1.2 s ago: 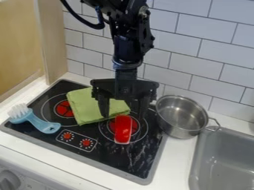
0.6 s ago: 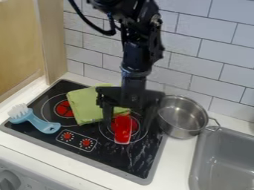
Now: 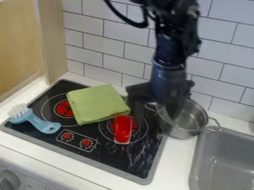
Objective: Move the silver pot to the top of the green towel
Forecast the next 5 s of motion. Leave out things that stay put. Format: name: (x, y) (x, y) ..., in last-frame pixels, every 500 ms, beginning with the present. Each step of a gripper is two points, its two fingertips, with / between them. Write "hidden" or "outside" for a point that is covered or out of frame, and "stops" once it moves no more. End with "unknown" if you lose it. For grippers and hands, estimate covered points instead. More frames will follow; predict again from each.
silver pot: (182, 117) (182, 117) (182, 117) (182, 117) (184, 115) (186, 112) (191, 117) (178, 109) (144, 90) (116, 83) (104, 87)
black robot gripper: (139, 124)/(173, 119) (157, 130)/(186, 117) (163, 132)/(187, 119) (164, 136)/(188, 124) (167, 133)/(180, 126) (168, 130)/(174, 125) (169, 134)/(174, 130) (153, 126)/(158, 123) (120, 109)/(125, 106) (93, 102)/(98, 99) (82, 105)/(88, 102)

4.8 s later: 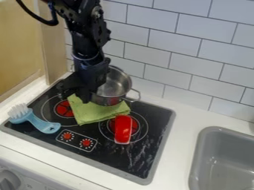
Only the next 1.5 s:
silver pot: (106, 84) (101, 90) (98, 94) (95, 98)
black robot gripper: (84, 103)/(89, 100) (79, 107)/(86, 103) (72, 107)/(88, 98) (65, 106)/(90, 93)

